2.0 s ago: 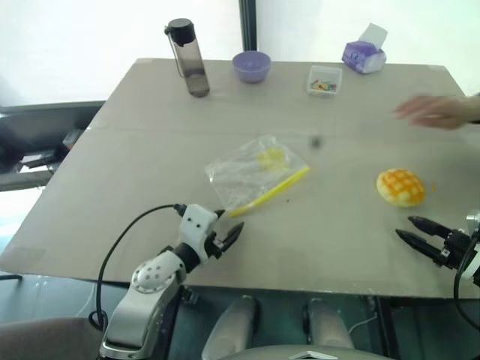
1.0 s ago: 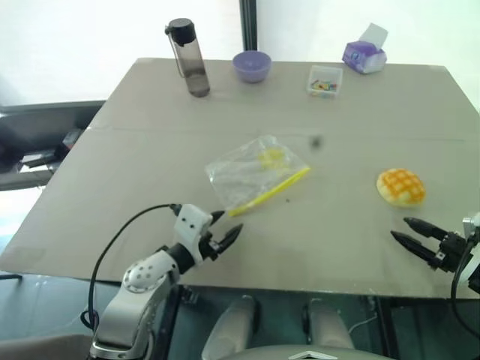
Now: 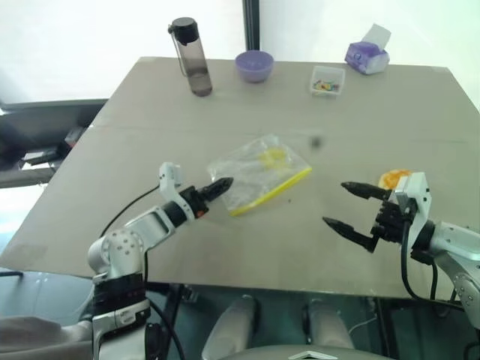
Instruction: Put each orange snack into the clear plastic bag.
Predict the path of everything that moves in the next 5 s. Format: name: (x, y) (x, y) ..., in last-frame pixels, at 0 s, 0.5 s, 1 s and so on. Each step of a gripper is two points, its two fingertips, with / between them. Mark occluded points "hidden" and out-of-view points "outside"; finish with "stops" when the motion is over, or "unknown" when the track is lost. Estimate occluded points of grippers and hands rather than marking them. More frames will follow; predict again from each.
clear plastic bag with yellow zip: (259, 173) (273, 171) (273, 172) (272, 171) (270, 171) (271, 156) (270, 144) (268, 138) stops
orange bun with grid pattern: (402, 188) (402, 189) (400, 188) (398, 186) (395, 185) (392, 183) stops
left gripper: (227, 182)/(233, 178) (248, 181)/(254, 179) (247, 186)/(252, 185) (246, 183)/(251, 182) (245, 181)/(249, 179) (246, 163)/(254, 168) (252, 152)/(265, 166) (254, 149)/(266, 161) (254, 153)/(262, 161) (254, 157)/(258, 161) (252, 157)/(257, 162)
right gripper: (341, 184)/(323, 218) (318, 172)/(300, 207) (315, 168)/(300, 197) (313, 166)/(304, 184) (312, 165)/(308, 171) (308, 147)/(306, 150) (299, 138)/(296, 141) (290, 135)/(287, 138) (288, 134)/(285, 137) stops

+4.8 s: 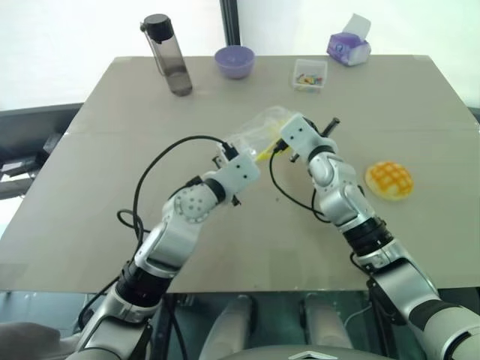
clear plastic bag with yellow zip: (266, 137) (266, 137) (268, 138) (269, 139) (271, 139) (275, 139) (278, 139) (281, 139) (286, 138) (288, 138) (290, 139)
orange bun with grid pattern: (389, 181) (389, 181) (389, 181) (389, 181) (389, 181) (389, 181) (389, 181) (389, 181) (400, 181) (402, 181) (369, 173)
left gripper: (251, 156)/(257, 162) (253, 158)/(256, 161) (252, 158)/(255, 160) (252, 157)/(255, 159) (252, 156)/(255, 159) (255, 155)/(258, 157) (258, 154)/(261, 156) (260, 154)/(263, 156) (264, 152)/(267, 154) (267, 153)/(270, 156) (271, 155)/(274, 157)
right gripper: (286, 133)/(283, 137) (286, 133)/(283, 137) (285, 138)/(282, 141) (285, 143)/(281, 146) (292, 144)/(285, 151) (305, 144)/(292, 161) (318, 143)/(299, 170) (373, 159)/(351, 173) (405, 169)/(381, 180) (406, 180)/(392, 187) (375, 176)/(365, 183)

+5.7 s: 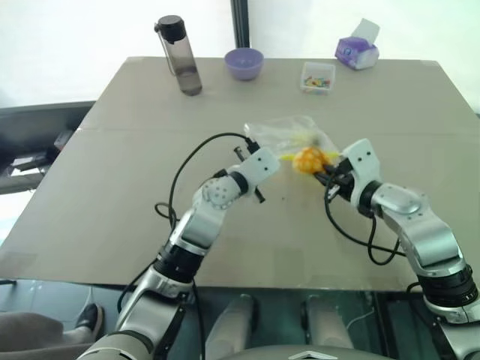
clear plastic bag with yellow zip: (293, 139) (295, 140) (291, 141) (280, 144) (300, 140) (304, 154) (297, 159) (303, 162) (303, 162) (302, 160) (318, 155)
orange bun with grid pattern: (311, 160) (313, 162) (312, 161) (303, 152) (312, 145) (305, 150) (300, 158) (302, 166) (301, 166) (301, 165) (312, 161)
left gripper: (276, 156)/(279, 158) (277, 156)/(279, 158) (281, 161)/(283, 163) (291, 173)/(292, 175) (289, 175)/(290, 177) (296, 180)/(297, 182) (295, 177)/(297, 180) (290, 172)/(292, 174) (288, 172)/(290, 174) (287, 171)/(289, 173) (288, 152)/(290, 155)
right gripper: (323, 164)/(313, 173) (325, 166)/(316, 175) (324, 164)/(314, 172) (314, 154)/(307, 162) (322, 147)/(313, 156) (318, 151)/(310, 162) (320, 157)/(307, 173) (344, 163)/(327, 186) (362, 161)/(349, 180) (347, 162)/(343, 168) (366, 139)/(359, 152)

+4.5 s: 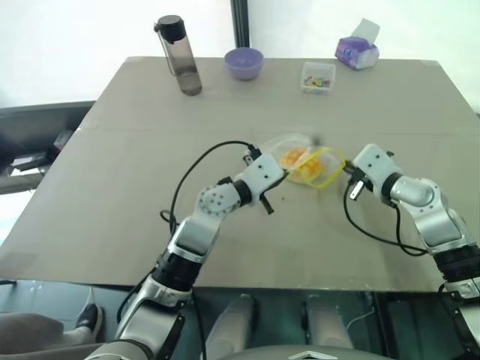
clear plastic bag with yellow zip: (302, 160) (318, 155) (335, 153) (335, 155) (334, 154) (335, 156) stops
orange bun with grid pattern: (301, 165) (312, 161) (323, 158) stops
left gripper: (287, 171)/(289, 173) (288, 152)/(290, 155) (290, 143)/(292, 146) (292, 146)/(293, 148) (291, 140)/(292, 142) (293, 146)/(294, 148) stops
right gripper: (347, 162)/(343, 168) (366, 139)/(359, 152) (385, 126)/(371, 149) (368, 109)/(355, 137) (313, 127)/(307, 154) (299, 130)/(295, 152) (296, 143)/(295, 147) (298, 147)/(297, 152) (301, 142)/(300, 157) stops

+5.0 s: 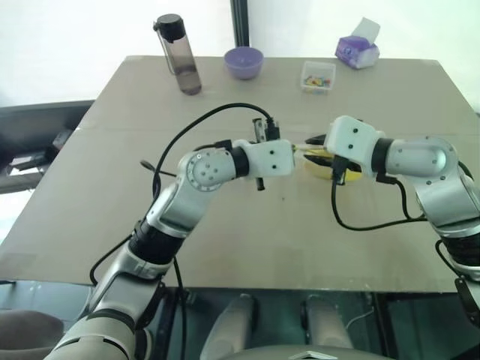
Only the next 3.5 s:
clear plastic bag with yellow zip: (336, 158) (336, 159) (334, 159) (332, 158) (331, 156) (325, 153) (311, 168) (305, 174)
orange bun with grid pattern: (325, 160) (324, 160) (323, 160) (323, 160) (322, 160) (317, 157) (309, 164) (305, 167)
left gripper: (295, 147)/(296, 149) (295, 148)/(296, 150) (293, 150)/(293, 152) (289, 148)/(290, 151) (286, 147)/(286, 149) (280, 142)/(285, 150) (270, 158)/(284, 182) (264, 170)/(282, 198)
right gripper: (305, 141)/(303, 155) (304, 148)/(303, 152) (314, 150)/(313, 154) (341, 145)/(340, 149) (369, 139)/(368, 143) (378, 132)/(373, 143) (372, 160)/(360, 187) (377, 173)/(358, 205)

